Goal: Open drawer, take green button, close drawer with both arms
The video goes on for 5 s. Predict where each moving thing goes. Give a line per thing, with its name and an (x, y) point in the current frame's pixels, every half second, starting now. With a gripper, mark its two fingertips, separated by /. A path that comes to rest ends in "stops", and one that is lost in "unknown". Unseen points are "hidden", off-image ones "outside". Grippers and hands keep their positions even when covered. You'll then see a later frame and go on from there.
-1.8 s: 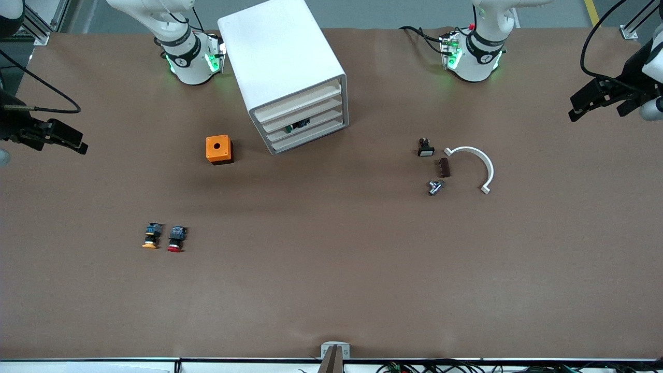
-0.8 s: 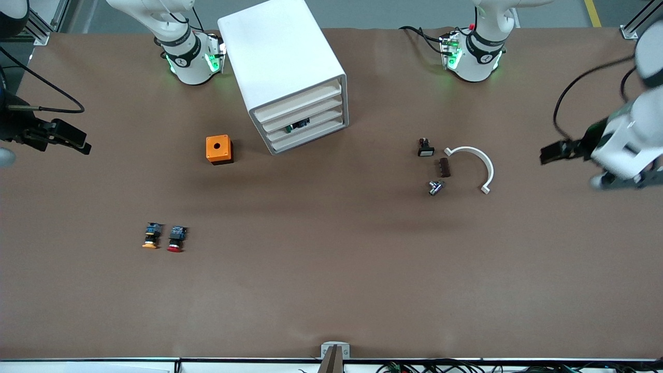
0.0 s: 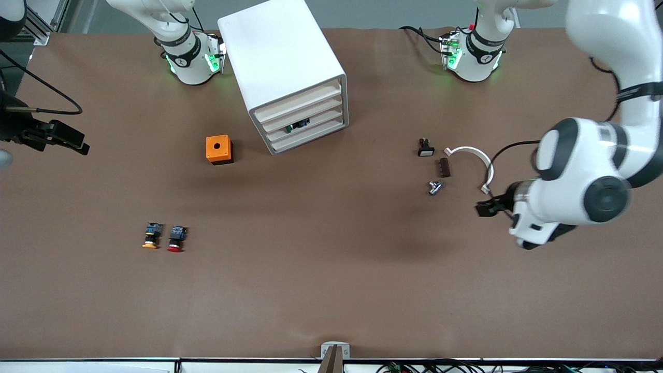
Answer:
green push button: (297, 125) (297, 125) (297, 125) (297, 125) (297, 125) (302, 133) (310, 146) (317, 159) (319, 167) stops
white drawer: (294, 104) (294, 104) (294, 104) (294, 104) (294, 104) (298, 111) (305, 123) (312, 135) (315, 143) stops
robot's left gripper: (479, 206)/(508, 191) (405, 194)/(422, 168) (370, 176)/(373, 148) (344, 154)/(339, 135) (329, 133)/(325, 119) (321, 123)/(318, 112) (320, 119)/(319, 116) (339, 152)/(338, 150) (350, 170)/(349, 162) (384, 201)/(383, 178) (426, 216)/(425, 189)
robot's right gripper: (46, 147)/(86, 151) (45, 147)/(85, 151) (46, 146)/(86, 150) (46, 146)/(86, 150) (47, 144)/(87, 148) (48, 144)/(87, 148) (48, 144)/(87, 148) (69, 140)/(106, 150) (160, 154)/(187, 172) (238, 160)/(259, 183) (292, 158)/(309, 180)

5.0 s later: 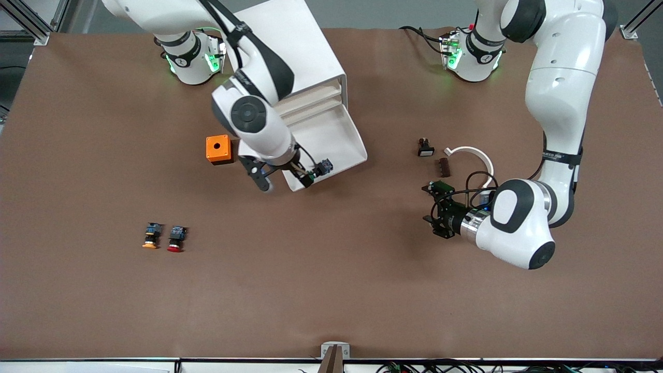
green push button: (319, 169) (318, 170) (307, 179) (296, 189) (284, 199) (238, 220) (194, 240) (198, 241) (203, 241) stops
white drawer: (315, 144) (315, 144) (315, 144) (315, 144) (315, 144) (315, 144) (315, 144) (315, 144) (315, 144) (315, 144) (308, 131)
robot's left gripper: (425, 216)/(424, 189) (454, 221)/(456, 189) (482, 224)/(490, 190) (512, 222)/(529, 190) (519, 219)/(540, 189) (519, 217)/(543, 190) (488, 230)/(515, 209) (426, 234)/(455, 220) (367, 222)/(393, 209) (331, 197)/(355, 185) (314, 175)/(338, 163)
robot's right gripper: (290, 158)/(307, 180) (309, 155)/(325, 176) (314, 160)/(325, 175) (316, 165)/(324, 174) (279, 193)/(288, 201) (210, 224)/(221, 229) (189, 235)/(201, 238) (196, 237)/(207, 240) (188, 239)/(208, 244) (146, 251)/(175, 254) (114, 228)/(145, 235)

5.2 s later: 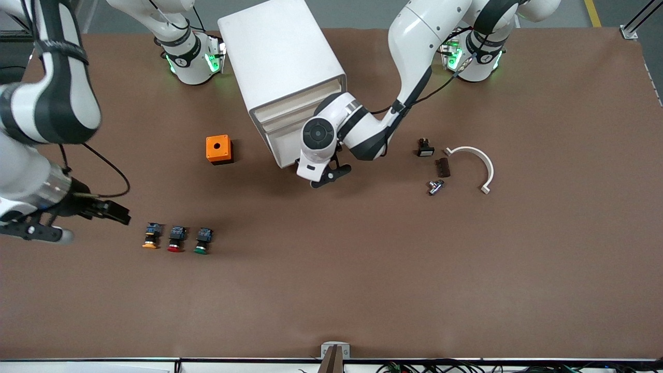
white drawer: (304, 122) (297, 109) (294, 104) stops
robot's left gripper: (305, 165)/(329, 154) (294, 146)/(317, 135) (300, 157)/(323, 144) (343, 209)/(365, 190) (413, 232)/(436, 209) (485, 232)/(511, 210) (531, 212)/(562, 192) (581, 186)/(620, 171) (601, 162)/(644, 150) (611, 151)/(658, 143) (602, 142)/(649, 136)
robot's right gripper: (94, 216)/(127, 221) (58, 167)/(97, 171) (44, 155)/(84, 160) (36, 149)/(76, 155) (32, 148)/(72, 154) (35, 146)/(75, 152) (36, 146)/(76, 151) (36, 145)/(76, 151) (38, 145)/(79, 150) (35, 143)/(76, 148) (31, 139)/(73, 144)

